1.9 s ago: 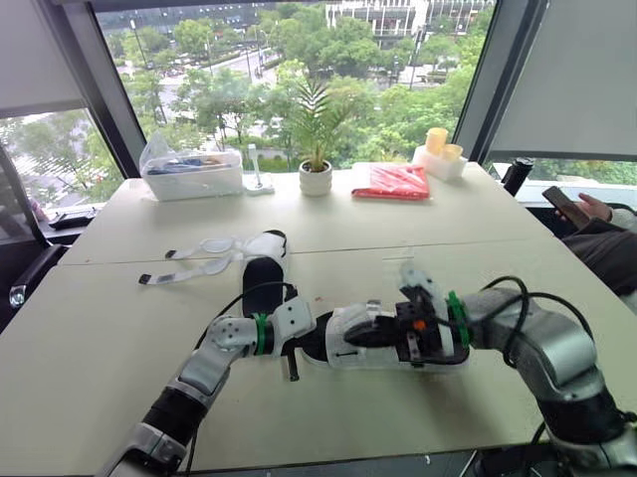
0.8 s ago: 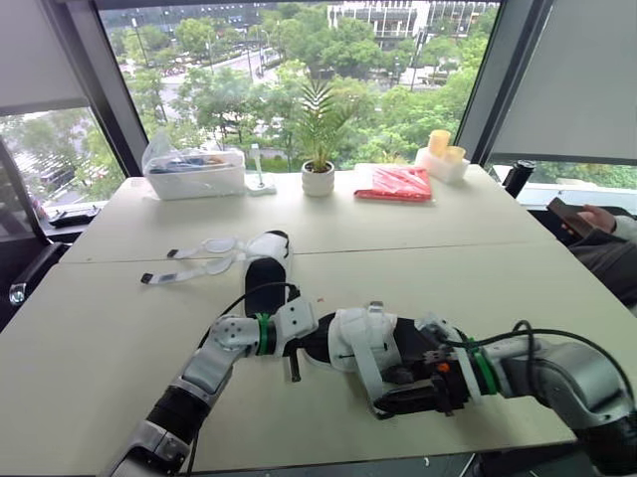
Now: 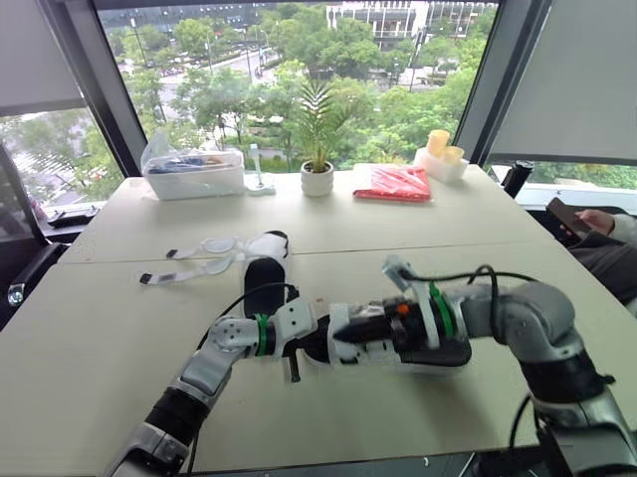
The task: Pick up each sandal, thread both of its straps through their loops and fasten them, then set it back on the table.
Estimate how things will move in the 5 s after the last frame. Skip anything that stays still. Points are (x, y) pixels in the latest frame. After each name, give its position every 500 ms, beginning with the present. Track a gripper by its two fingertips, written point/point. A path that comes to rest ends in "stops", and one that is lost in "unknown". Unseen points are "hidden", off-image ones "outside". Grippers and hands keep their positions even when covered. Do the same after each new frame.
right gripper: (333, 337)/(335, 334) (337, 330)/(339, 327) (340, 324)/(342, 321) (339, 328)/(341, 325) (338, 334)/(340, 331) (341, 351)/(345, 341) (350, 377)/(358, 352) (363, 406)/(374, 364) (351, 404)/(362, 360) (343, 414)/(353, 366) (345, 392)/(349, 382)

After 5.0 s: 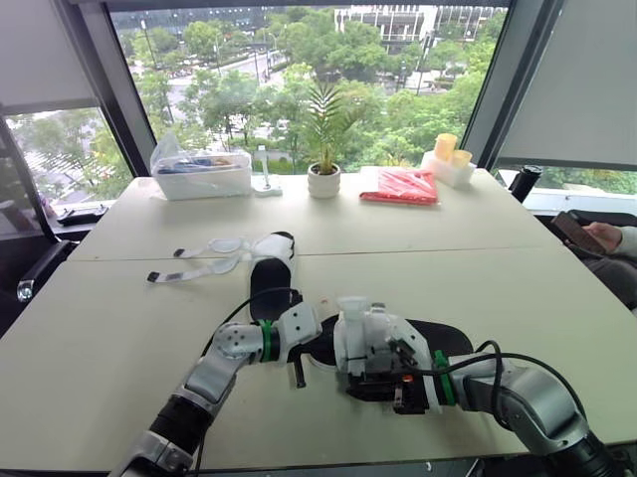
right gripper: (345, 392)/(349, 382) (362, 400)/(364, 389) (378, 408)/(379, 397) (379, 383)/(380, 374) (363, 334)/(363, 323) (382, 387)/(365, 345) (378, 409)/(362, 373) (367, 424)/(358, 402) (357, 425)/(355, 415) (349, 364)/(347, 358) (331, 298)/(333, 301)

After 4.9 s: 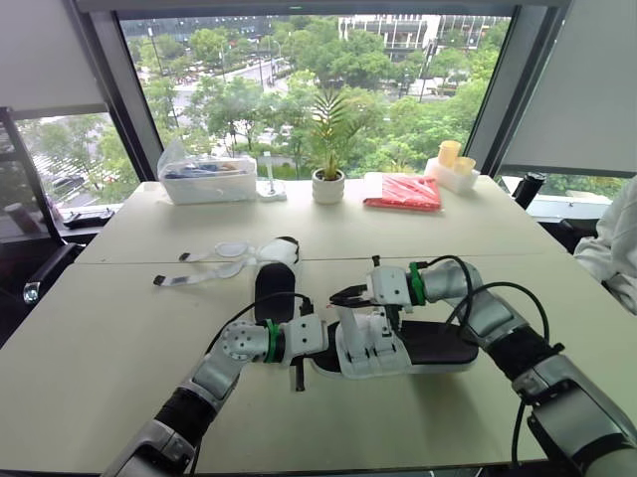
white sandal with black insole: (392, 346) (392, 346) (392, 346) (392, 347) (392, 350) (385, 344) (374, 338) (368, 339) (390, 296) (416, 257) (418, 265)
white sandal with black insole: (273, 282) (273, 282) (273, 282) (273, 282) (273, 282) (264, 282) (253, 279) (252, 276) (252, 276) (248, 276) (245, 275)
left gripper: (349, 341)/(349, 346) (350, 341)/(350, 346) (350, 342)/(350, 347) (350, 343)/(350, 348) (350, 347)/(350, 352) (334, 350)/(334, 355) (301, 331)/(301, 336) (281, 310)/(281, 313) (273, 300)/(273, 303) (271, 293)/(271, 296) (270, 288)/(270, 292)
right gripper: (329, 299)/(331, 302) (337, 295)/(338, 299) (344, 290)/(345, 296) (351, 286)/(353, 305) (369, 256)/(368, 294) (392, 248)/(392, 289) (376, 297)/(381, 315) (336, 318)/(341, 323) (350, 269)/(353, 275) (389, 222)/(388, 230) (404, 231)/(399, 243)

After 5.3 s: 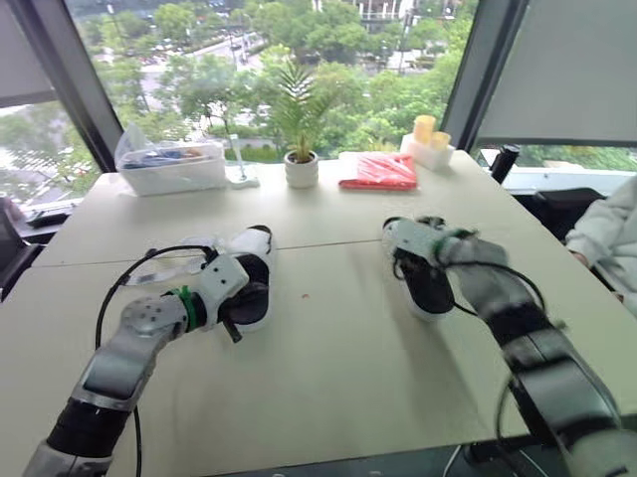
white sandal with black insole: (248, 275) (255, 273) (259, 272) (260, 271) (273, 278) (303, 322) (299, 333) (293, 333) (287, 334) (294, 333) (294, 333)
left gripper: (268, 285)/(268, 289) (259, 253)/(267, 263) (253, 221)/(274, 247) (267, 218)/(278, 245) (295, 241)/(296, 249) (348, 308)/(344, 312) (335, 309)/(333, 315) (291, 262)/(298, 280) (246, 216)/(263, 245) (249, 222)/(248, 227) (271, 240)/(267, 246)
right gripper: (408, 231)/(398, 250) (372, 273)/(360, 315) (368, 282)/(351, 319) (368, 281)/(349, 317) (388, 271)/(366, 305) (439, 241)/(410, 269) (428, 252)/(403, 282) (405, 267)/(385, 302) (382, 283)/(367, 322) (364, 312)/(363, 316) (338, 335)/(338, 342)

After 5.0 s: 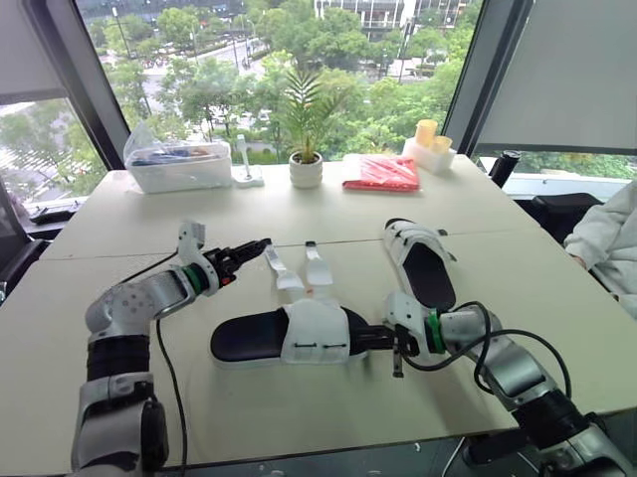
left gripper: (271, 240)/(267, 246) (286, 258)/(268, 278) (297, 249)/(281, 267) (290, 236)/(284, 245) (324, 269)/(322, 273) (336, 319)/(331, 313) (313, 363)/(304, 337) (290, 406)/(278, 362) (300, 395)/(294, 384) (308, 342)/(305, 345) (310, 310)/(307, 313)

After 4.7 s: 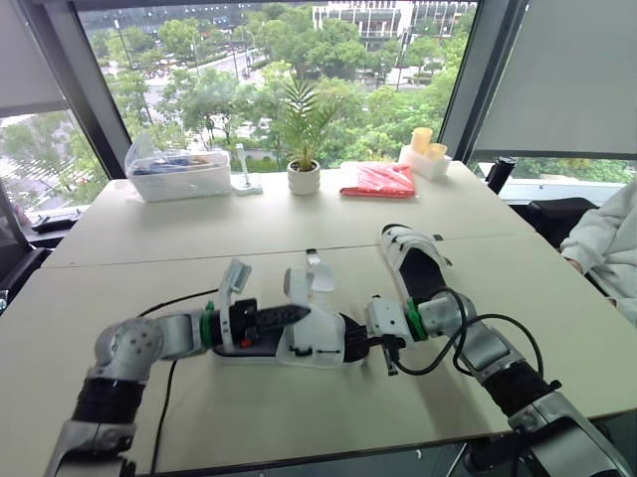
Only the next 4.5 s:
left gripper: (311, 310)/(308, 313) (310, 309)/(307, 312) (309, 309)/(307, 312) (309, 308)/(307, 311) (313, 317)/(311, 320) (310, 333)/(307, 335) (280, 384)/(281, 347) (290, 402)/(285, 359) (306, 417)/(298, 371) (306, 406)/(303, 394)

